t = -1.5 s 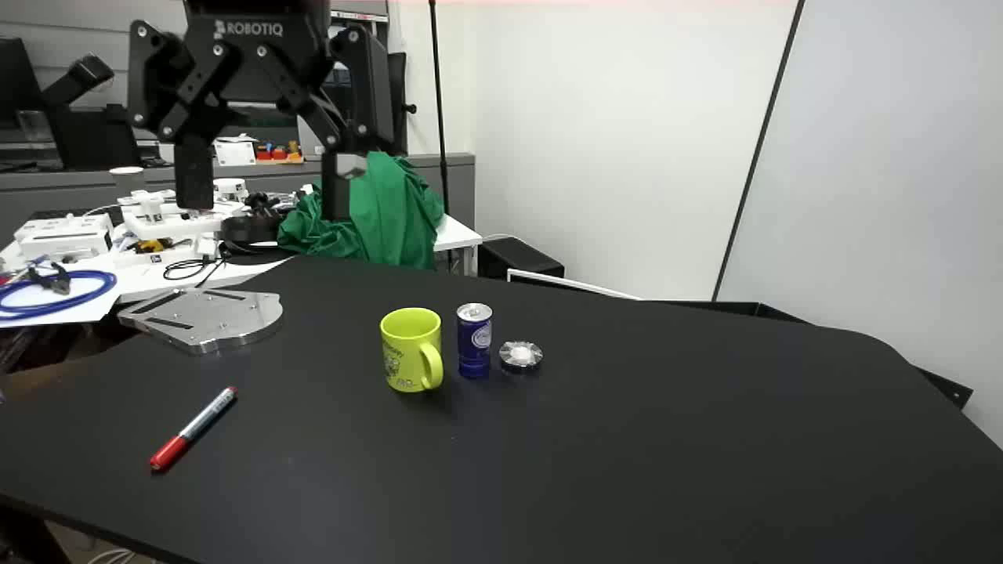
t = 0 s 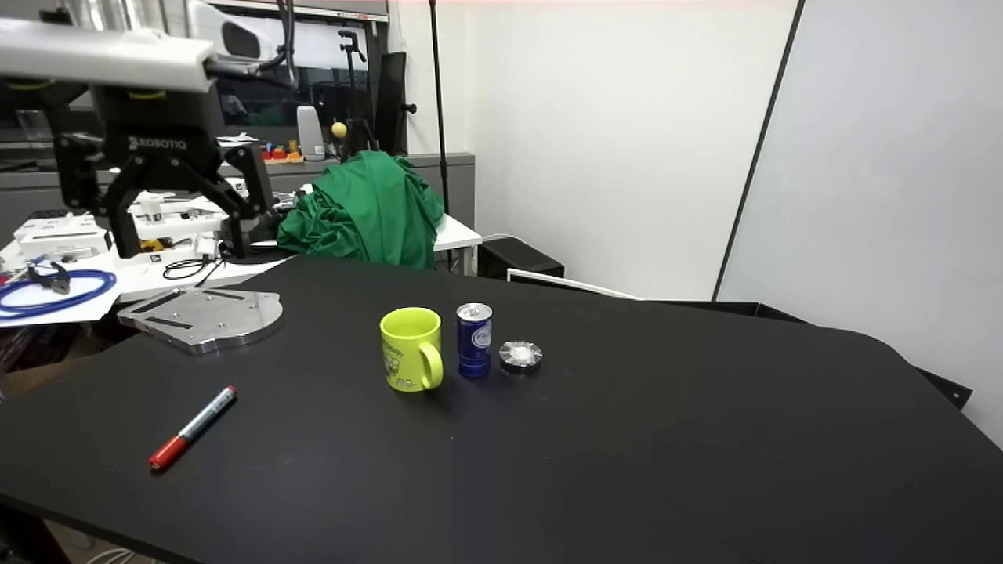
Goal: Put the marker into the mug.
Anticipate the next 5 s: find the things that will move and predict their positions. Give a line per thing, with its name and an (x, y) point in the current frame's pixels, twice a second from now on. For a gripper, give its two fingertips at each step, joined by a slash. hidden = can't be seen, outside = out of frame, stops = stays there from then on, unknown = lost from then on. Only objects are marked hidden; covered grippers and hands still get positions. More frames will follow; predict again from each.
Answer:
red-capped marker: (193, 429) (193, 429) (193, 429) (200, 428) (237, 423) (239, 423) (232, 423) (228, 424) stops
gripper: (242, 252)/(140, 252) (204, 332)/(121, 333) (168, 397)/(101, 390) (161, 427)/(103, 411) (202, 423)/(150, 406) (216, 427)/(165, 410) (226, 401)/(176, 386) (249, 395)/(201, 380) (250, 415)/(202, 401) (232, 425)/(207, 418) (234, 421)/(221, 417)

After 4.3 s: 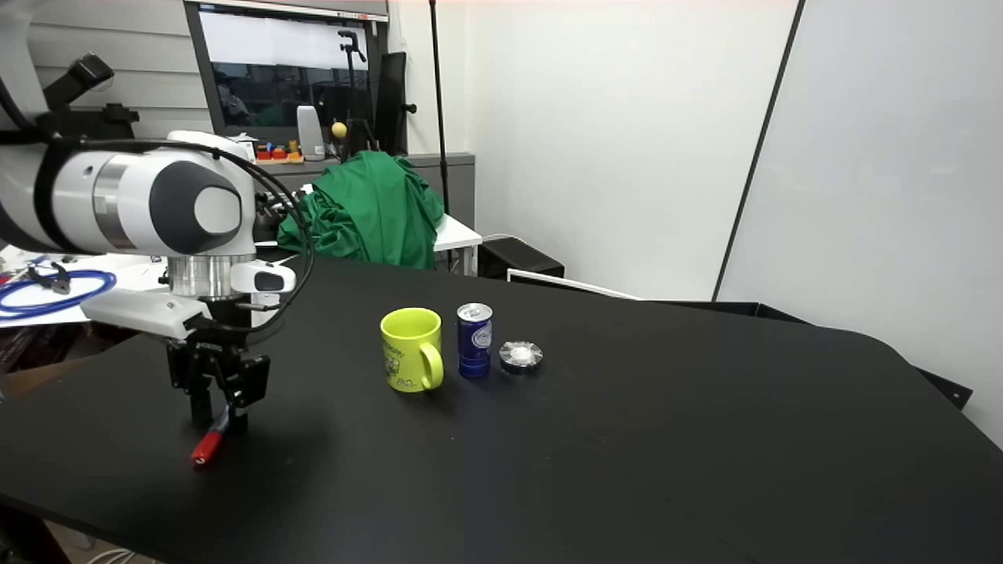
red-capped marker: (223, 425) (220, 425) (236, 403) (246, 323) (288, 283) (333, 262) (364, 276) (382, 300) (401, 327) (412, 343) (412, 343)
gripper: (239, 427)/(206, 417) (229, 421)/(216, 417) (248, 407)/(236, 403) (251, 334)/(242, 328) (302, 272)/(297, 265) (338, 275)/(335, 267) (366, 288)/(365, 280) (390, 308)/(389, 300) (392, 333)/(392, 320) (390, 321)/(386, 291) (361, 272)/(353, 240)

